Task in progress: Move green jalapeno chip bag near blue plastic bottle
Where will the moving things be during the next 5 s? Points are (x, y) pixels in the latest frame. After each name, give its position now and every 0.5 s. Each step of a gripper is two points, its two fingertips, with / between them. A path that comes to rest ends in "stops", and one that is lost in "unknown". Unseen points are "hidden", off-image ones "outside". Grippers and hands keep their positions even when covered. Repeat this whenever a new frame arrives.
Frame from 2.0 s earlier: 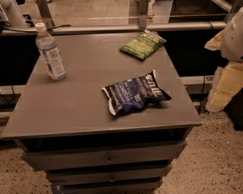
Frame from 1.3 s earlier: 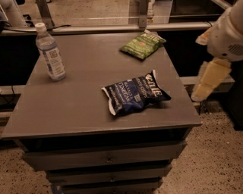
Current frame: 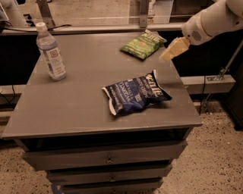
robot gripper: (161, 59)/(181, 27) (157, 59)/(179, 28) (149, 57)/(174, 29) (144, 48)/(169, 30) (139, 44)/(163, 31) (137, 45)/(159, 33) (136, 48)/(157, 35) (140, 46)/(154, 37) (145, 44)/(151, 39) (146, 38)/(149, 35) (136, 34)/(137, 30)

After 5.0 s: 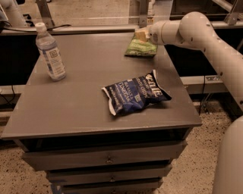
green jalapeno chip bag: (142, 44) (142, 44) (142, 44) (142, 44) (142, 44) (142, 44) (142, 44) (143, 43) (143, 42) (131, 37) (115, 31)
robot gripper: (136, 34)/(137, 30) (136, 36)/(139, 32) (146, 43)/(148, 39) (143, 57)/(159, 43) (140, 60)/(163, 41) (139, 58)/(160, 42) (140, 53)/(153, 43) (144, 50)/(149, 45) (144, 47)/(148, 43) (134, 37)/(137, 33) (119, 31)/(122, 26)

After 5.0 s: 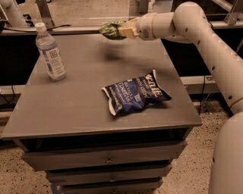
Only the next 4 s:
green jalapeno chip bag: (115, 31) (99, 38) (88, 50) (83, 56) (79, 58) (78, 60) (77, 61) (79, 66) (79, 66)
robot gripper: (119, 31)/(122, 26) (104, 38)/(107, 32) (93, 50)/(96, 43) (88, 55)/(92, 49) (85, 59)/(89, 52) (84, 60)/(87, 54) (84, 62)/(87, 55) (89, 68)/(95, 49) (104, 67)/(119, 32)

